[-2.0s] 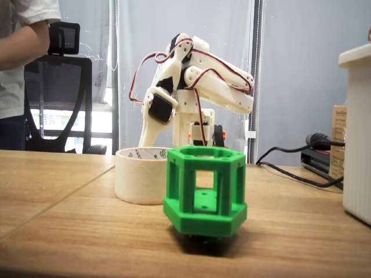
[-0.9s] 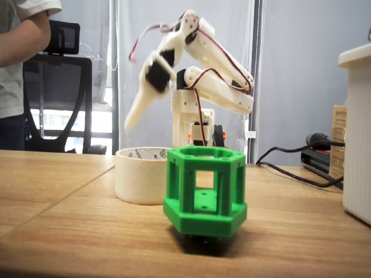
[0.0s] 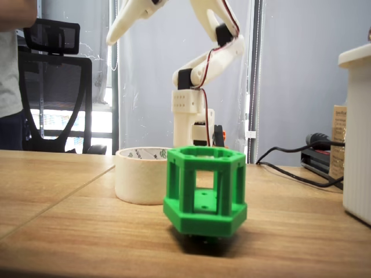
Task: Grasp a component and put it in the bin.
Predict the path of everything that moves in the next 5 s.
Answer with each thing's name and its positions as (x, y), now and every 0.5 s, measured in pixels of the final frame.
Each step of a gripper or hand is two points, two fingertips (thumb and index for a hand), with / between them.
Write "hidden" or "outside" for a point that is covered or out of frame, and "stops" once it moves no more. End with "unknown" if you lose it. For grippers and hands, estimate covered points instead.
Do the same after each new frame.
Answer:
white robot gripper: (108, 43)/(112, 44) (116, 69)/(128, 69) (141, 101)/(168, 103) (167, 106)/(199, 107) (173, 132)/(202, 135) (166, 137)/(195, 141) (141, 140)/(169, 141) (143, 142)/(171, 144) (146, 143)/(173, 145) (178, 130)/(213, 130) (181, 132)/(211, 136)

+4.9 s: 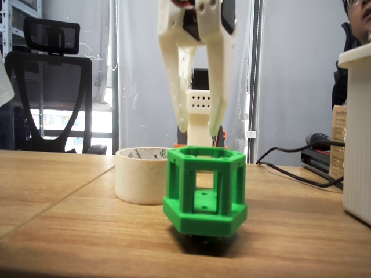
green hexagonal plastic component: (205, 193) (205, 193) (205, 193) (205, 193) (205, 193) (202, 191) (192, 180) (180, 147) (169, 114) (162, 106) (156, 104)
white robot gripper: (183, 132)/(213, 136) (172, 132)/(200, 138) (162, 132)/(190, 137) (162, 148)/(189, 155) (163, 172)/(190, 180) (165, 184)/(184, 192) (164, 174)/(177, 179) (167, 131)/(176, 135) (170, 88)/(176, 91) (164, 78)/(169, 81) (156, 77)/(161, 79)

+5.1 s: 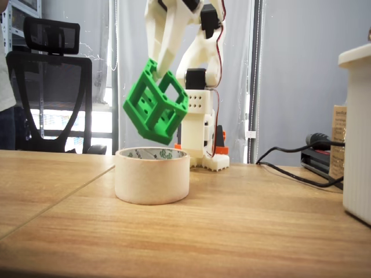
green hexagonal plastic component: (155, 104) (157, 114) (158, 124) (157, 141) (155, 160) (156, 163) stops
white robot gripper: (155, 76)/(159, 79) (156, 89)/(160, 91) (157, 101)/(161, 103) (157, 106)/(163, 107) (146, 86)/(154, 85) (126, 60)/(129, 62) (121, 81)/(124, 82) (129, 118)/(132, 119) (134, 139)/(138, 141) (139, 152)/(143, 153) (142, 159)/(147, 161)

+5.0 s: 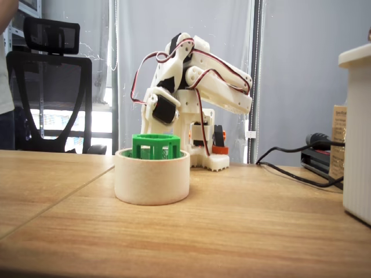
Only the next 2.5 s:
human hand: outside outside outside (0, 98)/(1, 113) (0, 131)/(2, 144) (0, 152)/(2, 163)

